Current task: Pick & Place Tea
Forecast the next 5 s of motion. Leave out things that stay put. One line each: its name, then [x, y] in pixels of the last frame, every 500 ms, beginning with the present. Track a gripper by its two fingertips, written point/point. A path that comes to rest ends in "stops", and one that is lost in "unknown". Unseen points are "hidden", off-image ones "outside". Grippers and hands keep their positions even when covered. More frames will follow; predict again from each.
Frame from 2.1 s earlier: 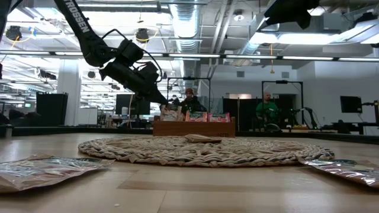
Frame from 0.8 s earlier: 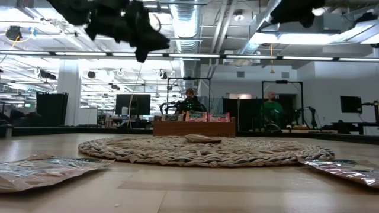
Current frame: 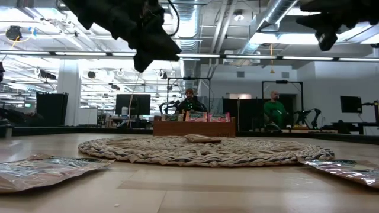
robot's left gripper: [180, 57]/[181, 51] [193, 90]/[195, 86] [200, 100]/[202, 97] [203, 104]/[204, 101] [203, 105]/[206, 102] [207, 101]/[211, 96] [207, 104]/[210, 97] [205, 121]/[209, 116] [202, 134]/[204, 132] [199, 134]/[201, 136] [199, 138]/[200, 141]
robot's right gripper: [299, 10]/[295, 20] outside/[304, 5] outside/[304, 8] [317, 6]/[308, 16] [317, 5]/[307, 16] [317, 6]/[308, 17] stops

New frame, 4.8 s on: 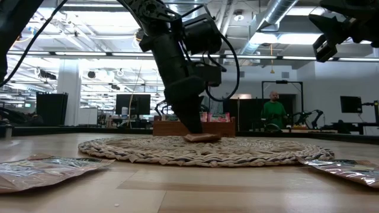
robot's left gripper: [200, 138]/[201, 140] [199, 139]/[200, 141] [199, 139]/[199, 140] [200, 139]/[200, 139] [199, 137]/[199, 137] [202, 133]/[202, 133] [199, 133]/[200, 135] [198, 133]/[199, 135] [197, 134]/[197, 135] [193, 141]/[194, 142] [191, 143]/[191, 143]

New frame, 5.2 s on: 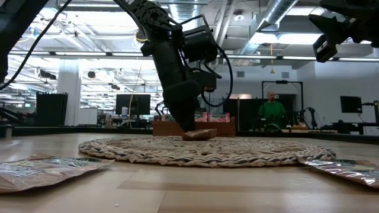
tan tea packet: [200, 135] [200, 134] [189, 114] [179, 95] [171, 92] [172, 106] [171, 112] [170, 115] [171, 117] [171, 120] [171, 121]
robot's left gripper: [191, 143]/[191, 144] [191, 143]/[191, 143] [193, 110]/[193, 110] [177, 67]/[177, 67] [170, 85]/[170, 85] [172, 105]/[172, 105] [173, 103]/[173, 103] [171, 107]/[171, 107] [171, 111]/[171, 111] [171, 111]/[171, 111] [167, 104]/[167, 110]

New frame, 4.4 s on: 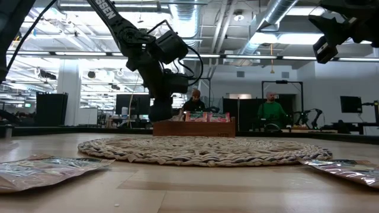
glossy tan tea packet: [41, 171] [41, 171] [41, 171] [41, 171] [41, 171] [41, 171] [41, 171] [41, 171] [42, 170] [47, 165] [51, 163]
robot's left gripper: [172, 111]/[172, 111] [168, 107]/[168, 111] [169, 85]/[169, 93] [150, 62]/[151, 63] [99, 49]/[94, 30] [76, 99]/[60, 89] [71, 133]/[51, 128] [80, 144]/[66, 141] [69, 172]/[53, 175] [51, 184]/[47, 185] [50, 173]/[50, 173]
robot's right gripper: [319, 5]/[309, 17] [319, 5]/[309, 17] [320, 5]/[310, 17] [323, 2]/[312, 15] [325, 4]/[314, 16] [324, 9]/[314, 20] [325, 10]/[314, 22] [328, 8]/[316, 20] [331, 5]/[319, 18] [334, 4]/[321, 16] [335, 3]/[322, 16]

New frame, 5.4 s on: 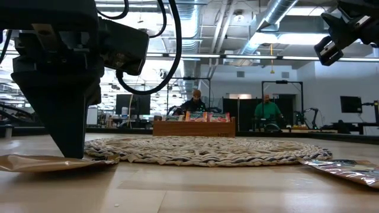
glossy tan tea packet: [51, 163] [46, 163] [41, 170] [40, 172] [40, 172] [41, 169] [41, 167] [39, 160] [36, 157] [28, 157] [20, 157]
robot's left gripper: [47, 173]/[47, 173] [48, 173]/[44, 173] [45, 149]/[28, 144] [63, 145]/[47, 140] [78, 138]/[59, 133] [77, 155]/[55, 156] [66, 175]/[41, 182] [55, 171]/[38, 179] [33, 172]/[13, 180] [29, 148]/[10, 155] [49, 119]/[32, 121]

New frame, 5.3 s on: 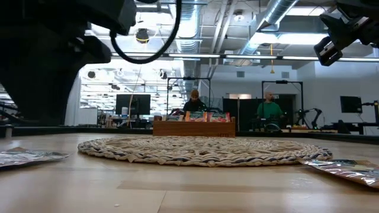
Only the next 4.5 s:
glossy tan tea packet: [15, 157] [15, 159] [20, 158] [23, 154] [21, 141] [89, 104] [157, 67] [177, 82] [176, 99] [171, 112]
robot's left gripper: [51, 120]/[30, 122] [41, 153]/[15, 160] [22, 175]/outside [10, 177]/[4, 178] [20, 134]/[16, 135] [100, 70]/[100, 70] [155, 59]/[155, 59] [176, 76]/[176, 76] [178, 91]/[178, 91] [172, 105]/[172, 105]
robot's right gripper: [335, 4]/[321, 17] [337, 2]/[323, 15] [337, 2]/[323, 15] [337, 2]/[323, 15] [337, 2]/[323, 15] [337, 2]/[323, 15] [337, 2]/[323, 15] [337, 3]/[323, 15] [326, 9]/[314, 21] [320, 13]/[310, 24]

